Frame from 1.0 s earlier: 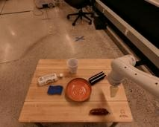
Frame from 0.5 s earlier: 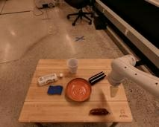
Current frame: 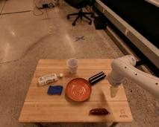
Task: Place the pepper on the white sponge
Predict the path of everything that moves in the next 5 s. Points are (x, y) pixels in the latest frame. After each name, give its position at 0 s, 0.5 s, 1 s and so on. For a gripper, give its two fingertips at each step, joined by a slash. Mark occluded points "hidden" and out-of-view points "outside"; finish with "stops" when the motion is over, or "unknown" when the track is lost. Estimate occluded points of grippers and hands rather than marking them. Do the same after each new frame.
dark red pepper: (99, 112) (99, 112) (99, 112) (99, 112) (99, 112) (99, 112) (99, 112) (99, 112) (99, 114) (99, 114) (91, 108)
robot's right gripper: (106, 80)/(114, 96) (106, 80)/(114, 96) (106, 80)/(114, 96) (106, 81)/(114, 97) (105, 91)/(114, 109) (100, 99)/(109, 118) (98, 102)/(108, 121) (99, 107)/(106, 120) (101, 112)/(103, 117) (101, 112)/(103, 117) (94, 104)/(96, 109)

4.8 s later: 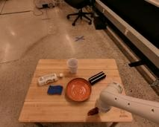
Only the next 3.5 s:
dark red pepper: (96, 110) (83, 105) (70, 101) (63, 96) (57, 93) (51, 89) stops
robot's right gripper: (98, 108)/(100, 113) (84, 100)/(87, 104) (71, 97)/(74, 100) (61, 92)/(64, 95) (56, 88)/(59, 91) (54, 87)/(57, 89) (52, 84)/(61, 90) (51, 84)/(63, 92)

